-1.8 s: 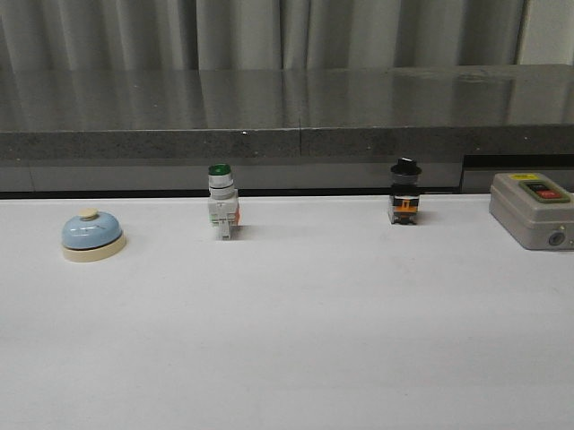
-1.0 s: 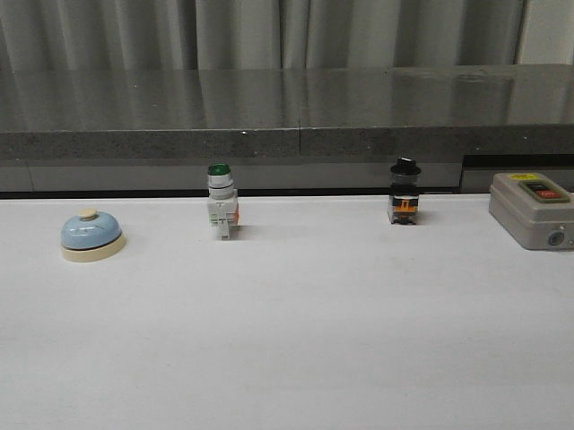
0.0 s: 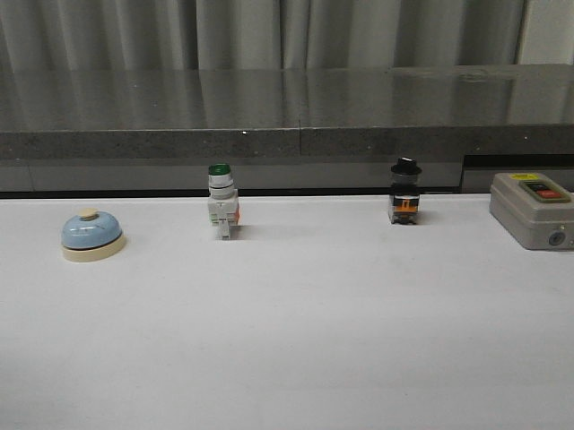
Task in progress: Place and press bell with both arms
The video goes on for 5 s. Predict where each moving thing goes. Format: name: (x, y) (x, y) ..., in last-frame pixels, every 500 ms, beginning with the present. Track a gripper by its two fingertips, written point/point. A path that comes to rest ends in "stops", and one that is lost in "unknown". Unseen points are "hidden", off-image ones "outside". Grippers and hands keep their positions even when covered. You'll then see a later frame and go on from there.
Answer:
blue bell with cream base: (92, 236) (92, 236) (92, 236) (92, 236) (92, 236) (88, 236) (81, 205) (143, 171) (296, 252) (336, 286) (343, 297)
robot's left gripper: outside outside outside (13, 154)/(72, 157) (53, 208)/(106, 212) (71, 244)/(117, 249) (74, 244)/(113, 248) (117, 156)/(158, 163) (289, 251)/(332, 274) (330, 294)/(373, 323) (324, 293)/(379, 328)

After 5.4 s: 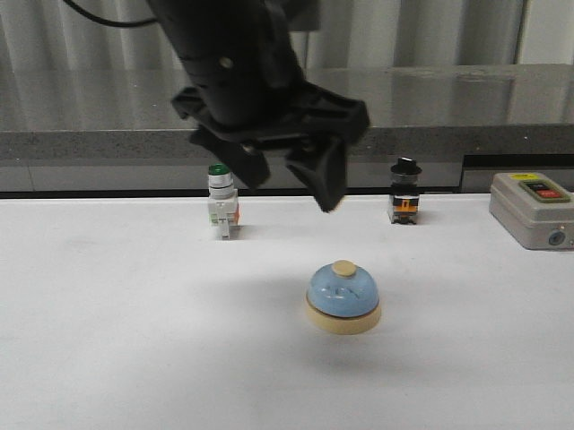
robot's left gripper: (271, 188)/(328, 204) (5, 110)/(69, 109) outside outside stops

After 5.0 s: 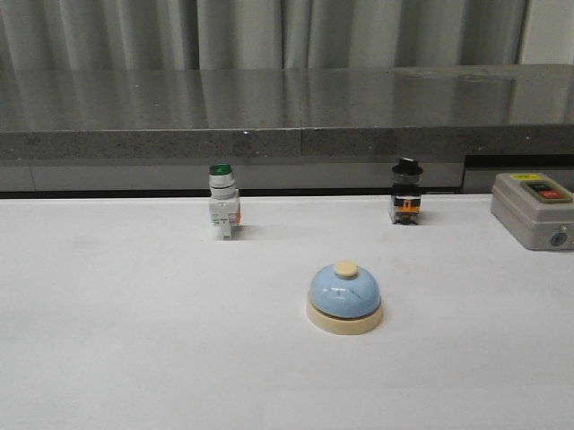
blue bell with cream base: (343, 297) (343, 297) (343, 297) (343, 297) (342, 297) (337, 297) (332, 297) stops
robot's right gripper: outside outside outside (526, 165)/(526, 165) (378, 229)/(378, 229) (351, 240)/(351, 240) (338, 266)/(338, 266) (340, 194)/(340, 194) (559, 76)/(559, 76) outside outside

